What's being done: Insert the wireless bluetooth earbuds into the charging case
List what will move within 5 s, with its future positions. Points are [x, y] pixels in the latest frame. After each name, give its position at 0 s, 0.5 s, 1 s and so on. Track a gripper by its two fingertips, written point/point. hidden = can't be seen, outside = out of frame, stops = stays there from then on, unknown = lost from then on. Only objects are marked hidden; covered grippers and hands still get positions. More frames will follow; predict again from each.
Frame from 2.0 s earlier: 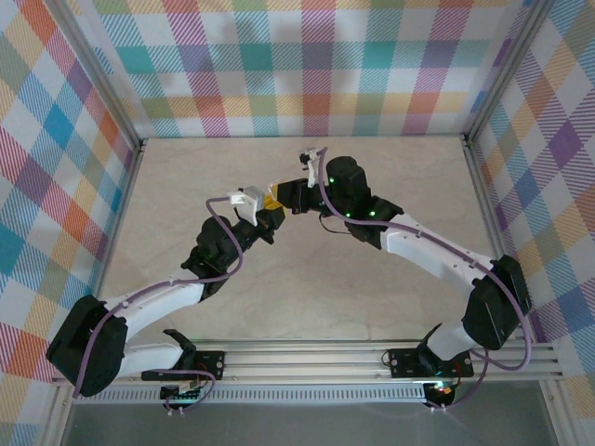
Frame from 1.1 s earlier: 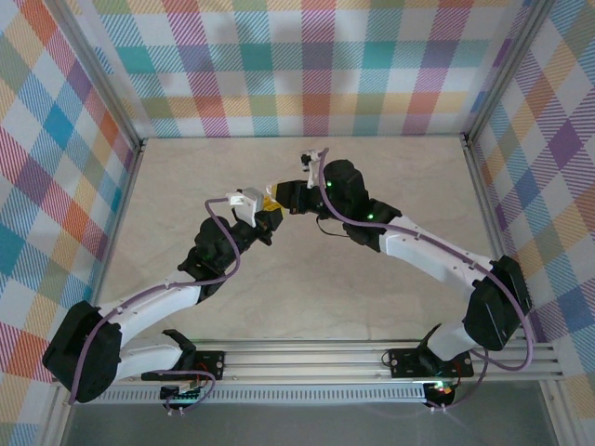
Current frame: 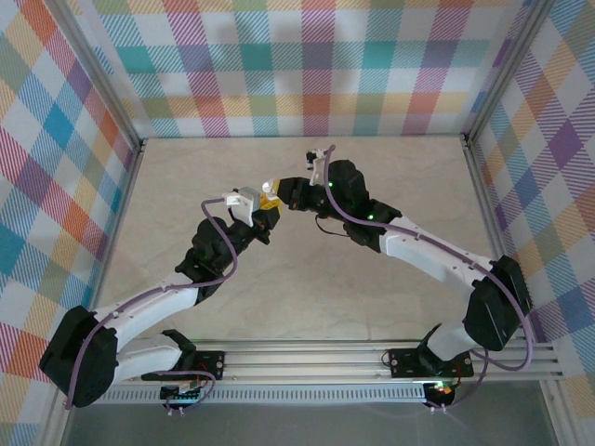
white charging case: [272, 190] [270, 187] [271, 187] [273, 190] [274, 191] [274, 191] [272, 190] [278, 192] [290, 201] [303, 212] [307, 214]
white earbud: [269, 188] [266, 186] [267, 189] [269, 190] [269, 191] [270, 191] [268, 190] [272, 191] [284, 198] [298, 207] [300, 209]
robot's left gripper: [273, 198]/[278, 200] [272, 195]/[276, 198] [272, 196]/[277, 198] [273, 198]/[278, 201] [274, 200]/[278, 202] [274, 199]/[278, 202] [273, 197]/[277, 200] [276, 199]/[280, 202] [295, 213]/[298, 217] [302, 221]/[304, 226] [303, 221]/[305, 226]
robot's right gripper: [275, 186]/[278, 186] [272, 185]/[274, 185] [271, 188]/[273, 188] [272, 190]/[276, 191] [272, 191]/[279, 192] [273, 191]/[282, 192] [274, 191]/[285, 190] [281, 191]/[292, 191] [310, 201]/[319, 197] [312, 221]/[318, 215] [304, 216]/[307, 214]

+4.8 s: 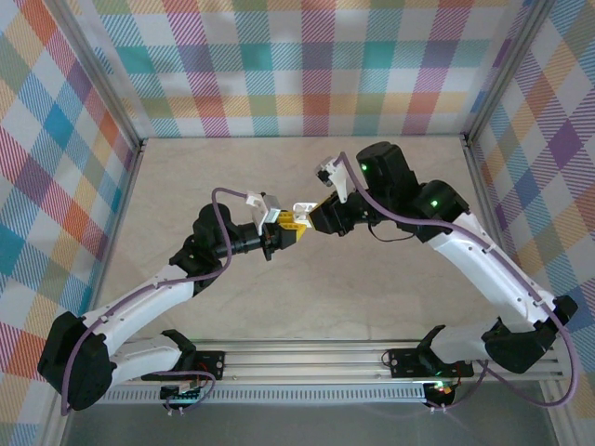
robot's right gripper: [308, 218]/[313, 213] [299, 221]/[301, 219] [296, 217]/[298, 215] [304, 211]/[309, 206] [307, 217]/[314, 207] [309, 219]/[314, 212] [310, 217]/[313, 213] [309, 219]/[314, 213] [306, 212]/[311, 206] [309, 216]/[312, 213] [308, 218]/[309, 216]

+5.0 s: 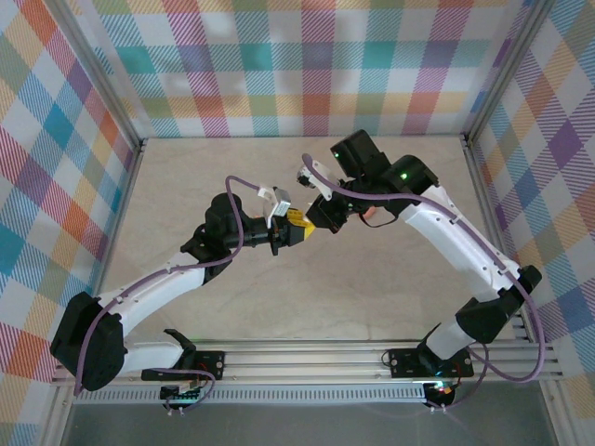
white charging case: [316, 215] [316, 216] [315, 217] [315, 217] [316, 214] [316, 211] [317, 210] [315, 208] [309, 205] [271, 213] [241, 227]
robot's left gripper: [312, 221]/[313, 225] [311, 222]/[313, 227] [311, 221]/[313, 225] [310, 223]/[312, 227] [308, 221]/[310, 226] [310, 217]/[312, 222] [312, 216]/[314, 220] [312, 214]/[314, 218] [307, 210]/[309, 214] [269, 219]/[272, 219] [238, 232]/[242, 230]
robot's right gripper: [308, 218]/[309, 216] [307, 218]/[307, 217] [301, 215]/[303, 213] [313, 191]/[320, 186] [327, 188]/[335, 190] [321, 191]/[326, 195] [312, 199]/[316, 203] [312, 196]/[316, 198] [321, 192]/[326, 189] [328, 200]/[340, 201] [303, 230]/[316, 230]

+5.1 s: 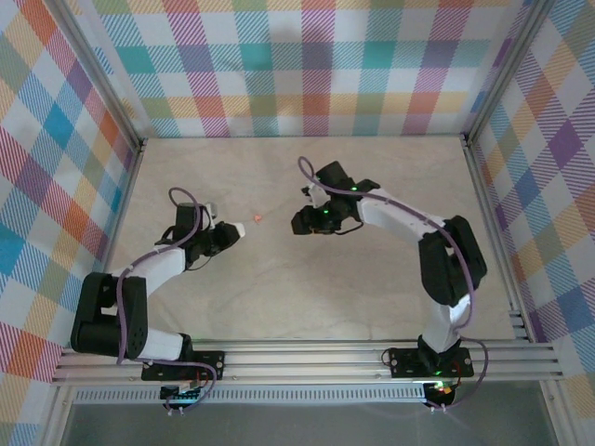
white charging case: [235, 230] [227, 239] [225, 241] [225, 241] [225, 241] hidden hidden hidden hidden hidden hidden
pink charging case: hidden [366, 211] [366, 211] [366, 211] [366, 211] [363, 216] [362, 217] [361, 218] [359, 220] [359, 221] [354, 223]
robot's left gripper: [233, 236]/[237, 234] [224, 243]/[228, 239] [210, 241]/[224, 233] [247, 225]/[261, 221] [265, 229]/[280, 226] [269, 231]/[283, 229] [267, 233]/[281, 230] [261, 234]/[276, 231] [255, 236]/[270, 234] [251, 236]/[267, 234] [271, 230]/[285, 233]
robot's right gripper: [294, 232]/[307, 232] [282, 218]/[296, 217] [343, 191]/[360, 193] [353, 198]/[371, 196] [353, 205]/[371, 203] [352, 213]/[369, 212] [350, 217]/[370, 215] [351, 227]/[369, 223] [348, 224]/[369, 221] [349, 221]/[366, 219] [348, 229]/[364, 229]

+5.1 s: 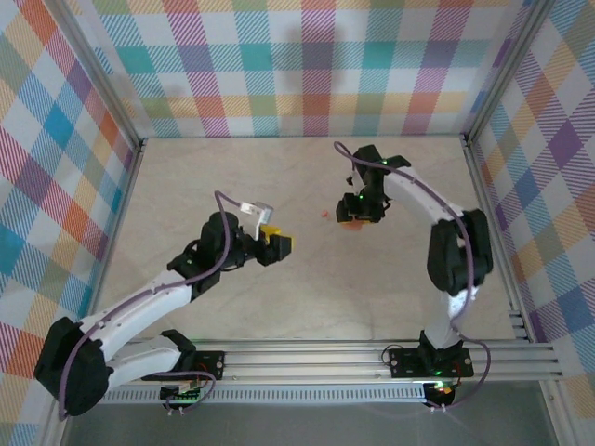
pink charging case: [352, 223] [310, 211] hidden hidden [285, 177] [287, 177] [290, 179] [285, 176] [291, 179] [296, 184] [299, 190]
robot's left gripper: [280, 231]/[293, 239] [280, 219]/[295, 233] [288, 211]/[302, 224] [296, 213]/[299, 216] [282, 187]/[284, 189] [292, 179]/[293, 180] [292, 181]/[292, 181] [287, 181]/[287, 181] [289, 182]/[293, 184] [282, 182]/[287, 187] [287, 196]/[289, 206]
robot's right gripper: [342, 221]/[358, 222] [296, 208]/[312, 208] [288, 214]/[304, 214] [286, 210]/[304, 211] [320, 189]/[336, 192] [306, 185]/[314, 188] [300, 184]/[304, 186] [295, 180]/[296, 181] [299, 183]/[300, 182] [311, 193]/[312, 192] [312, 198]/[313, 196]

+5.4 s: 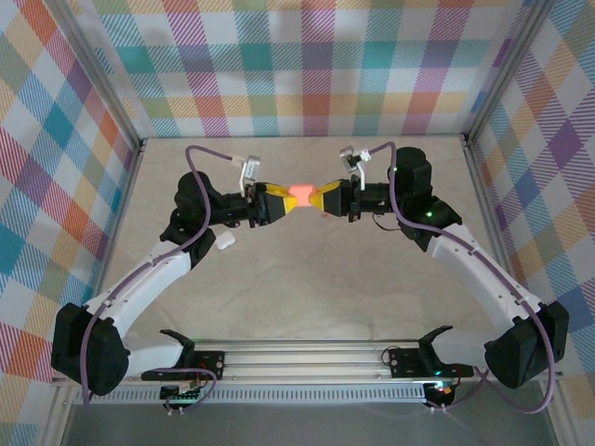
pink charging case: [302, 195] [301, 195] [297, 198] [291, 216] [289, 231] [289, 235] [288, 233] [283, 236] [275, 240] [278, 239] [280, 238]
robot's left gripper: [295, 195]/[297, 201] [299, 198]/[300, 203] [299, 201]/[300, 202] [285, 222]/[286, 225] [286, 238]/[287, 241] [286, 237]/[287, 240] [285, 240]/[286, 244] [279, 242]/[280, 245] [272, 246]/[274, 249] [275, 247]/[277, 249] [277, 245]/[279, 247]
robot's right gripper: [312, 199]/[313, 197] [311, 198]/[312, 196] [311, 199]/[313, 195] [316, 204]/[322, 192] [296, 241]/[302, 224] [293, 236]/[302, 220] [298, 219]/[310, 209] [306, 204]/[319, 198] [310, 213]/[324, 208] [319, 214]/[334, 207] [319, 216]/[332, 207]

